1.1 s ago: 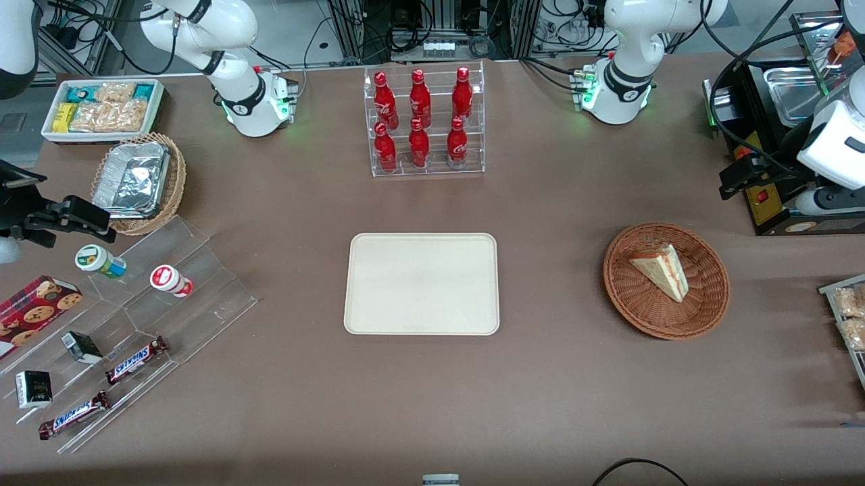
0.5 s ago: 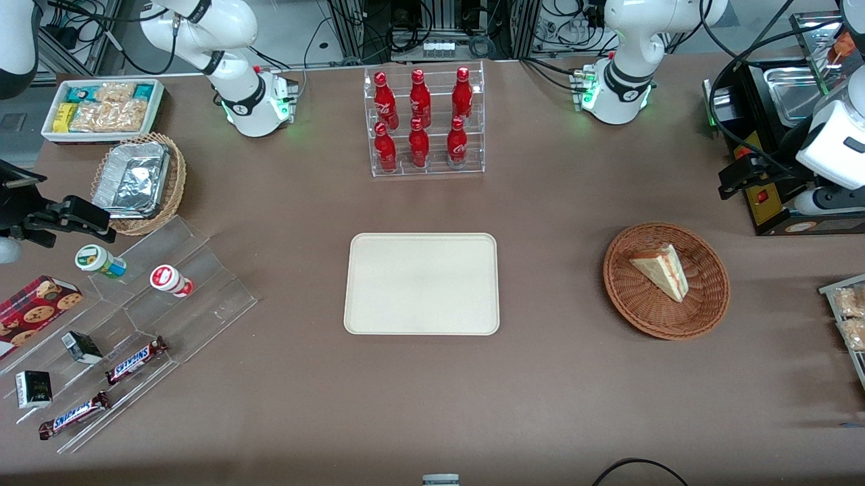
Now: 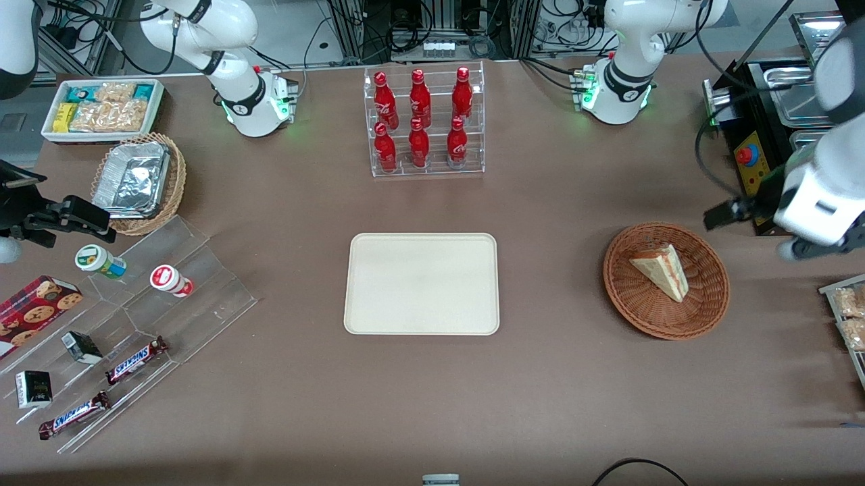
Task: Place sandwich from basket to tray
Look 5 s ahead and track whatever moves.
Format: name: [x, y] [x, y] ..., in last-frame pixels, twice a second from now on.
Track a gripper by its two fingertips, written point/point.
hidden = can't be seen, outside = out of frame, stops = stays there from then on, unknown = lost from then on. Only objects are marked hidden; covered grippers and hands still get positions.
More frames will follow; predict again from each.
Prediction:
triangular sandwich: [662, 271] [662, 271] [662, 271] [662, 271] [662, 271] [624, 274] [560, 277] [497, 281] [472, 282] stops
gripper: [710, 224]/[760, 212] [680, 259]/[719, 237] [666, 274]/[695, 251] [656, 276]/[680, 253] [655, 273]/[670, 259] [654, 271]/[663, 265] [553, 253]/[565, 251] [488, 262]/[498, 262] [472, 264]/[482, 265] [467, 270]/[477, 269] [459, 273]/[475, 273]

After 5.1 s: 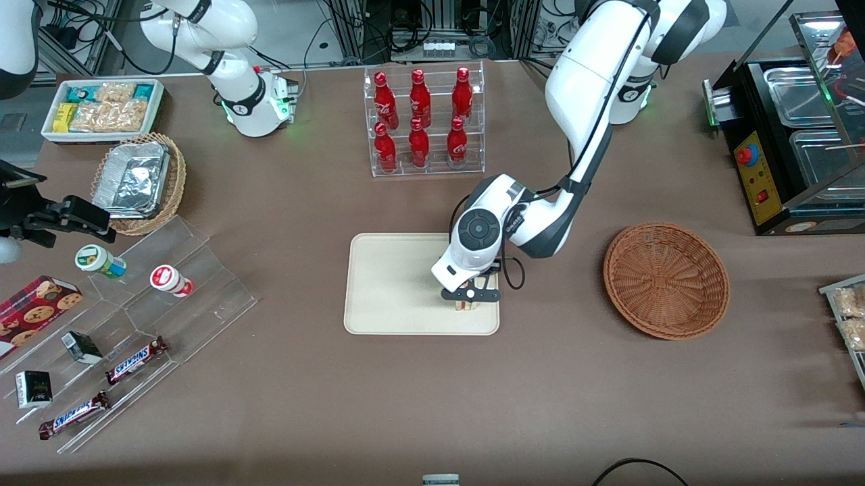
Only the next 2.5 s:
gripper: [458, 273]/[476, 274] [455, 276]/[492, 276] [525, 267]/[570, 259] [607, 260]/[654, 249] [673, 227]/[725, 221] [700, 204]/[755, 201]

